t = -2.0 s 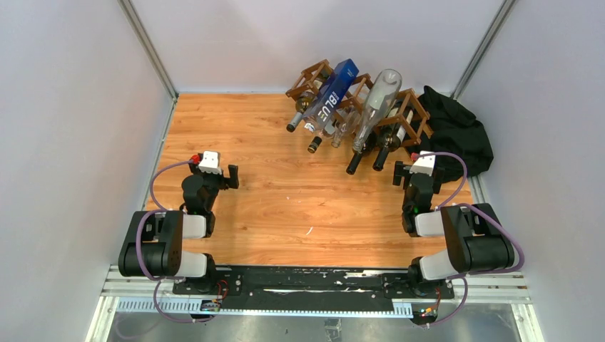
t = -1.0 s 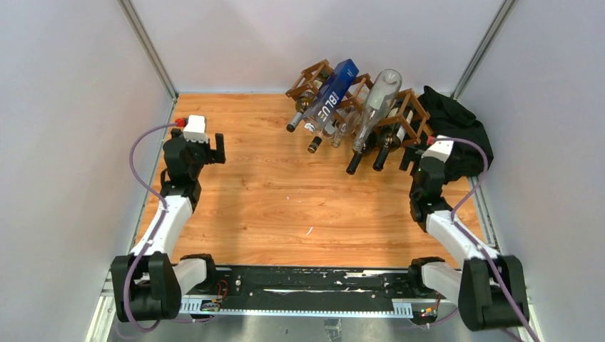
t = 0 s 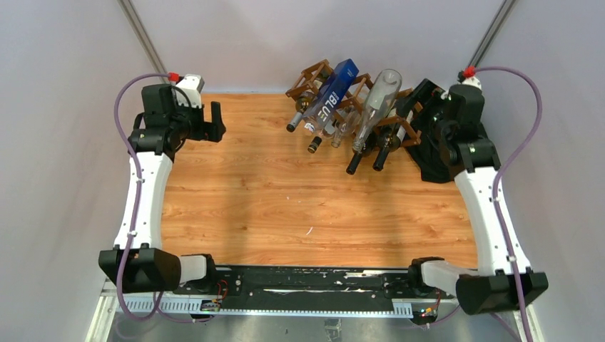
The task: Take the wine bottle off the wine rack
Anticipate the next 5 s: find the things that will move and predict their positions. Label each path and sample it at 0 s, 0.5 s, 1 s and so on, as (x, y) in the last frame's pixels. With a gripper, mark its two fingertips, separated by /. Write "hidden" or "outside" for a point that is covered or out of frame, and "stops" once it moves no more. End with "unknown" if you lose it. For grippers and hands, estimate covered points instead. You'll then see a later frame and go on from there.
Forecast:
blue square bottle: (330, 96) (330, 96) (330, 96) (329, 96) (331, 99) (332, 102) (331, 115) (323, 134) (292, 157) (264, 174) (263, 175)
robot's left gripper: (197, 123)/(225, 128) (202, 123)/(229, 127) (208, 126)/(233, 132) (212, 129)/(236, 136) (215, 129)/(239, 138) (230, 135)/(250, 151) (235, 129)/(252, 153) (250, 123)/(261, 155) (264, 144)/(269, 178) (264, 155)/(266, 183) (263, 160)/(267, 182)
robot's right gripper: (396, 102)/(421, 117) (334, 89)/(358, 101) (315, 103)/(338, 116) (313, 100)/(333, 114) (315, 100)/(331, 112) (318, 104)/(336, 114) (325, 118)/(343, 125) (315, 141)/(334, 145) (277, 170)/(296, 167) (261, 184)/(279, 179) (259, 173)/(282, 166)

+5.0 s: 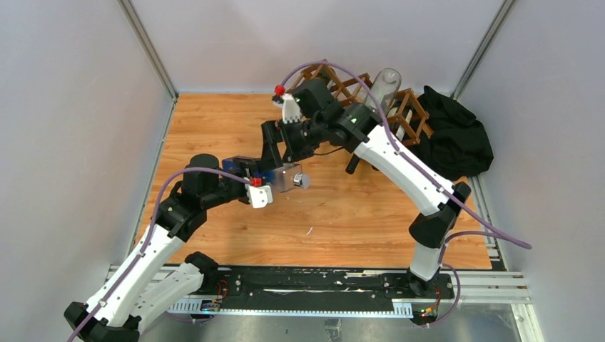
blue square bottle: (263, 175) (266, 155) (276, 142) (279, 153) (278, 160) (277, 165) (278, 164) (278, 155) (277, 150) (275, 154) (277, 160)
robot's left gripper: (262, 160)/(267, 182) (263, 147)/(275, 166) (274, 134)/(284, 149) (283, 153)/(287, 166) (279, 147)/(287, 168) (281, 153)/(285, 168) (280, 151)/(285, 166) (280, 142)/(285, 156) (281, 136)/(284, 151) (280, 135)/(284, 155) (282, 143)/(284, 157)
robot's right gripper: (260, 170)/(282, 163) (296, 130)/(315, 126) (291, 141)/(302, 132) (272, 135)/(277, 126) (271, 144)/(277, 135) (269, 154)/(275, 141) (274, 168)/(284, 151) (282, 182)/(289, 164) (273, 181)/(280, 162) (273, 184)/(277, 170) (278, 193)/(281, 177)

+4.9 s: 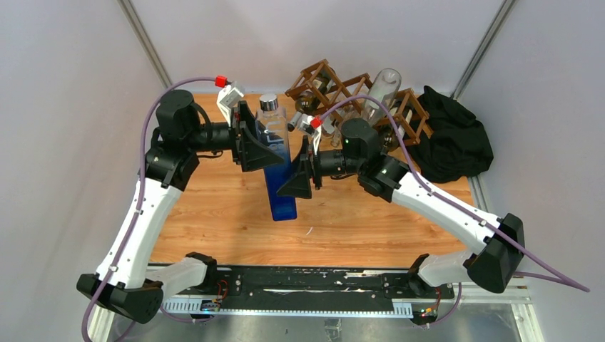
blue square bottle: (277, 161) (275, 156) (259, 123) (257, 111) (257, 102) (257, 98) stops
robot's left gripper: (282, 142)/(285, 158) (279, 140)/(283, 157) (257, 106)/(267, 119) (250, 89)/(262, 99) (254, 87)/(266, 94) (253, 82)/(265, 89) (241, 66)/(261, 78) (215, 84)/(237, 96) (208, 118)/(232, 130) (211, 134)/(234, 144) (215, 130)/(237, 142)
robot's right gripper: (277, 191)/(281, 176) (280, 191)/(288, 171) (303, 173)/(320, 157) (319, 140)/(343, 131) (334, 126)/(361, 127) (351, 124)/(379, 130) (351, 119)/(378, 126) (355, 121)/(379, 129) (355, 126)/(371, 132) (358, 126)/(371, 132) (363, 124)/(377, 130)

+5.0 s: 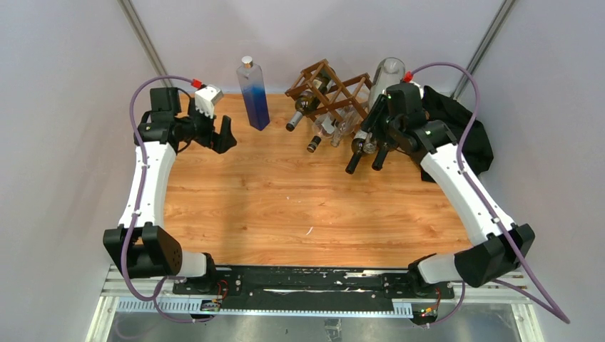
large clear glass bottle: (382, 99) (360, 109) (310, 140) (285, 167) (274, 191) (271, 191) (271, 182) (279, 156) (276, 142) (272, 131) (271, 128)
robot's left gripper: (215, 129)/(237, 141) (223, 117)/(240, 142) (254, 134)/(260, 166) (267, 159)/(265, 187) (276, 175)/(269, 203) (274, 176)/(268, 203) (271, 171)/(273, 199) (269, 153)/(284, 178) (270, 137)/(288, 152) (274, 136)/(291, 149) (275, 134)/(289, 146)
robot's right gripper: (363, 123)/(377, 130) (346, 138)/(359, 141) (310, 170)/(322, 169) (292, 196)/(303, 193) (286, 221)/(297, 216) (283, 220)/(295, 215) (287, 176)/(306, 165) (311, 151)/(330, 144) (305, 171)/(322, 159) (277, 172)/(294, 156) (267, 170)/(282, 155)

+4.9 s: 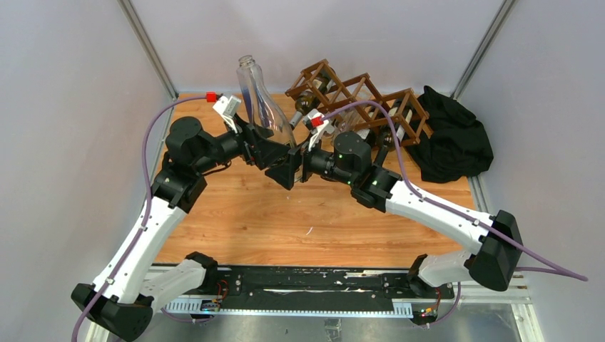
large clear glass bottle: (270, 125) (273, 136) (275, 147) (270, 155) (268, 157) (249, 142) (231, 126) (222, 122) (228, 115) (223, 110) (222, 110)
robot's left gripper: (275, 134)/(290, 146) (267, 123)/(284, 136) (259, 104)/(273, 113) (265, 111)/(273, 115) (266, 116)/(272, 119) (256, 105)/(262, 107) (231, 88)/(240, 91) (225, 92)/(235, 96) (230, 87)/(238, 90) (222, 80)/(231, 82) (206, 68)/(231, 75)
robot's right gripper: (267, 170)/(284, 153) (269, 177)/(284, 159) (275, 189)/(291, 172) (272, 196)/(287, 177) (273, 198)/(288, 178) (278, 200)/(295, 181) (291, 215)/(309, 197) (317, 218)/(338, 205) (320, 192)/(346, 186) (308, 140)/(334, 140) (291, 120)/(316, 126)

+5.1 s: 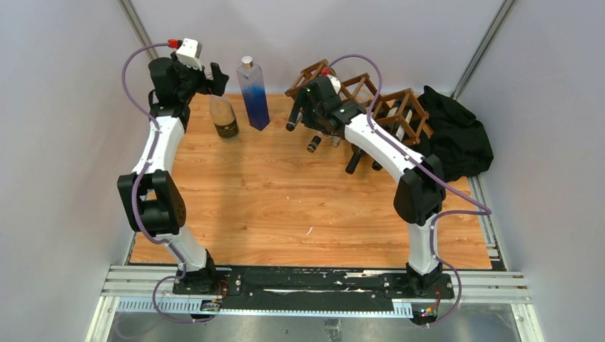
dark labelled wine bottle: (308, 98) (308, 98) (308, 99) (308, 106) (306, 119) (305, 132) (297, 150) (284, 163) (271, 173) (263, 177) (265, 152)
robot's left gripper: (202, 68)/(228, 75) (194, 94)/(220, 105) (204, 122)/(227, 134) (212, 134)/(231, 145) (216, 138)/(234, 151) (215, 139)/(234, 156) (224, 135)/(239, 160) (261, 158)/(265, 191) (274, 163)/(275, 195) (273, 163)/(279, 188) (269, 133)/(286, 148)
robot's right gripper: (292, 118)/(316, 125) (291, 117)/(309, 126) (294, 117)/(301, 121) (296, 126)/(302, 130) (293, 143)/(300, 146) (298, 159)/(305, 162) (301, 167)/(309, 170) (289, 177)/(297, 176) (281, 190)/(289, 187) (279, 180)/(300, 170) (298, 177)/(317, 164)

